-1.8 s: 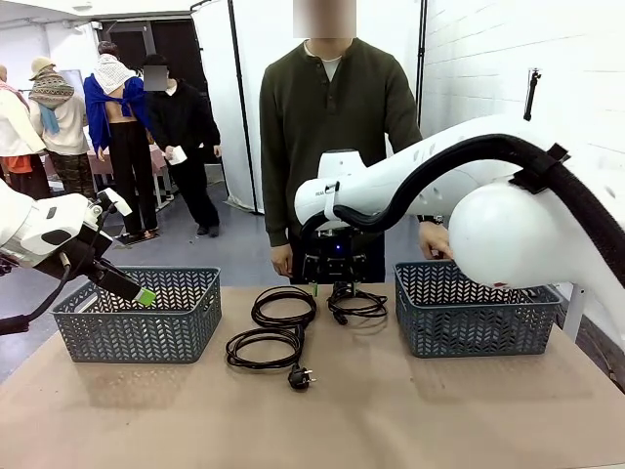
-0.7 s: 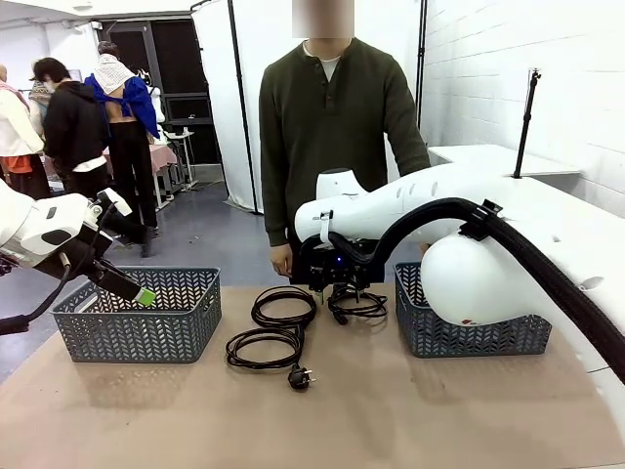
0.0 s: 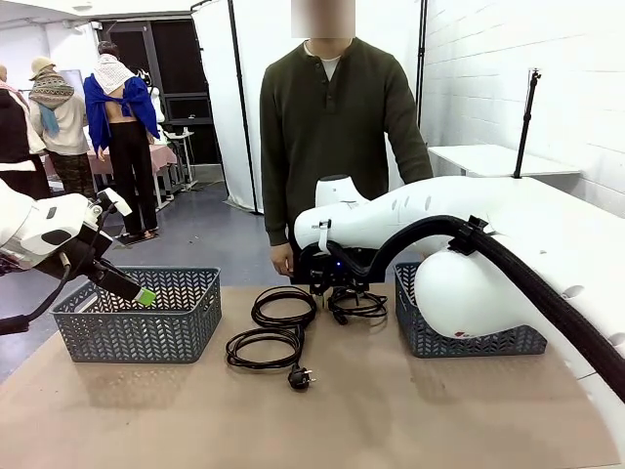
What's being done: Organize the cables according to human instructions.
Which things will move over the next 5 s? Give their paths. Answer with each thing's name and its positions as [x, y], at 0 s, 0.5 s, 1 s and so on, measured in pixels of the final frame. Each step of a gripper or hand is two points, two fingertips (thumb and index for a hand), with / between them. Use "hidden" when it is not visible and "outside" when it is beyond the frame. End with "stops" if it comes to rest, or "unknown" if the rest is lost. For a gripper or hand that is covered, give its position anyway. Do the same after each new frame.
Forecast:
thin black coiled cable: [357, 306] [357, 306] [365, 305] [360, 299] [350, 283] [355, 260] [370, 252] [375, 258] [374, 257] [396, 257] [432, 257]
hand on the right: outside outside outside outside [428, 258]/[455, 259] [428, 258]/[456, 259] [417, 260]/[439, 262] [393, 261]/[401, 267] [389, 262]/[396, 267] stops
robot's right gripper: [356, 305]/[323, 306] [356, 307]/[326, 308] [347, 307]/[333, 308] [340, 304]/[334, 304] [325, 283]/[319, 283] [328, 258]/[323, 260] [366, 262]/[364, 264] [372, 266]/[371, 268] [372, 265]/[370, 268] [389, 258]/[388, 261] [431, 262]/[431, 265]

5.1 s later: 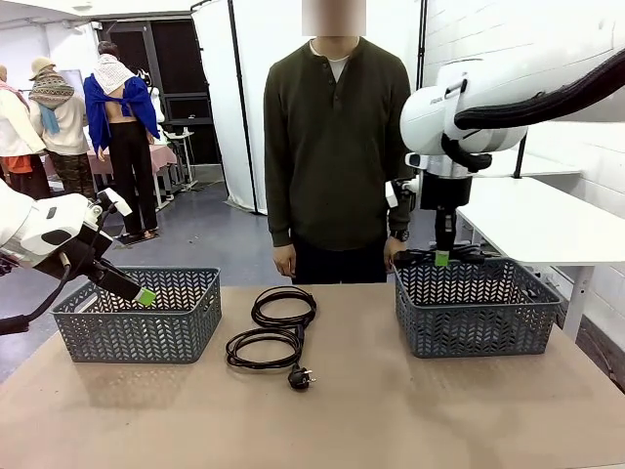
thin black coiled cable: [439, 257] [459, 260] [461, 265] [459, 267] [462, 299] [463, 315] stops
robot's right gripper: [439, 263]/[440, 266] [465, 265]/[466, 268] [464, 272]/[466, 275] [462, 273]/[463, 276] [462, 270]/[465, 279] [463, 256]/[469, 271] [465, 257]/[470, 272] [465, 256]/[470, 272] [465, 256]/[470, 272] [462, 255]/[467, 270] [445, 246]/[440, 259]

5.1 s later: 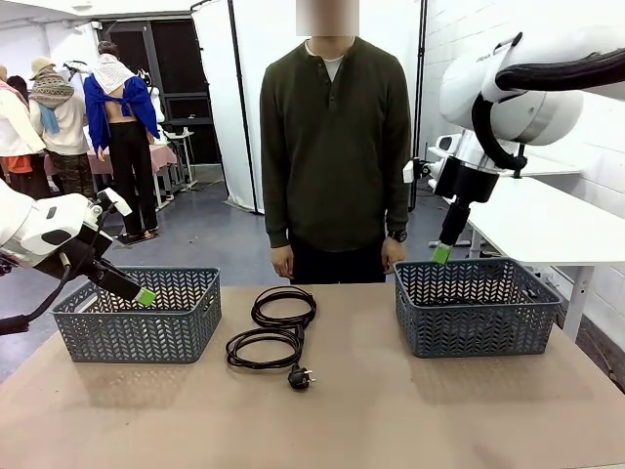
hand on the left: [291, 273]/[289, 278] [290, 273]/[288, 278] [292, 272]/[290, 278] [300, 270]/[298, 276] [311, 267]/[308, 272] [312, 266]/[309, 272] [310, 266]/[307, 272] [301, 267]/[298, 273] [289, 269]/[286, 275] stops
hand on the right: [384, 267]/[390, 272] [383, 268]/[389, 273] [386, 266]/[392, 272] [410, 256]/[425, 260] [425, 255]/[448, 259] stops
robot's right gripper: [443, 250]/[437, 263] [427, 275]/[415, 293] [424, 278]/[412, 296] [425, 278]/[412, 296] [425, 278]/[412, 296] [425, 278]/[412, 296] [425, 278]/[412, 296] [410, 278]/[392, 292] [383, 280]/[353, 291] [370, 283]/[337, 291] [370, 282]/[337, 290]

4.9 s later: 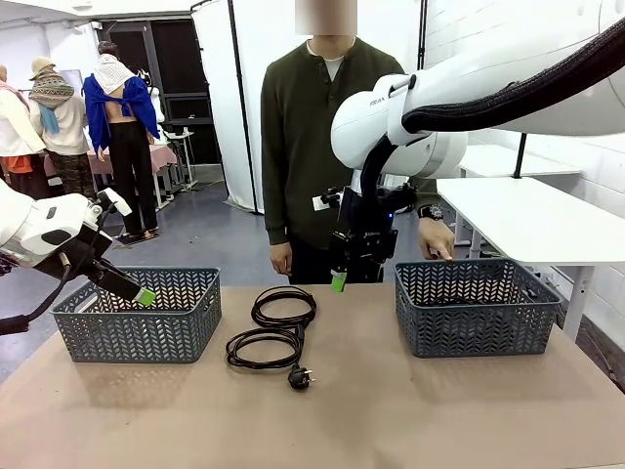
robot's right gripper: [370, 282]/[337, 289] [370, 289]/[329, 296] [348, 300]/[305, 303] [335, 310]/[293, 312] [333, 308]/[291, 310] [333, 309]/[291, 311] [327, 324]/[286, 325] [329, 333]/[289, 335] [331, 340]/[291, 342] [328, 344]/[288, 346] [332, 349]/[292, 352]

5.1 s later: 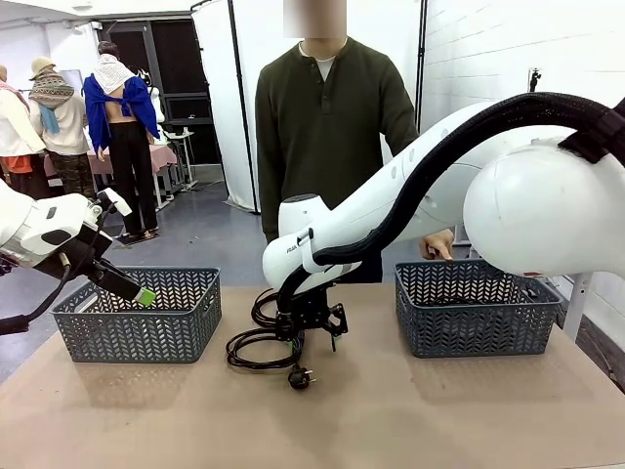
black power cord with plug: [270, 354] [272, 354] [277, 354] [291, 339] [305, 325] [319, 311] [340, 308] [344, 308] [353, 304] [398, 285] [440, 269]
hand on the right: [430, 258]/[451, 261] [430, 258]/[451, 261] [430, 258]/[450, 261] [415, 259]/[431, 262] [401, 261]/[412, 263] [387, 262]/[394, 265] [382, 262]/[388, 266] stops
robot's right gripper: [332, 350]/[293, 353] [330, 352]/[294, 356] [314, 355]/[298, 356] [309, 355]/[303, 356] [325, 337]/[318, 337] [342, 304]/[336, 305] [358, 289]/[354, 291] [355, 288]/[352, 290] [358, 286]/[354, 289] [394, 266]/[392, 269] [437, 249]/[436, 251]

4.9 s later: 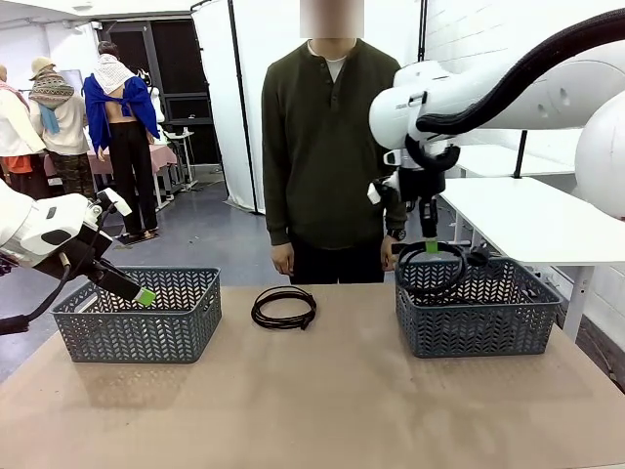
black power cord with plug: [436, 269] [454, 271] [457, 277] [457, 277] [457, 276] [458, 281] [459, 296] [459, 310] stops
robot's right gripper: [429, 252]/[428, 255] [450, 252]/[450, 255] [452, 259]/[453, 261] [452, 259]/[452, 261] [451, 256]/[452, 259] [453, 258]/[453, 261] [452, 260]/[452, 263] [453, 250]/[453, 260] [452, 245]/[453, 259] stops

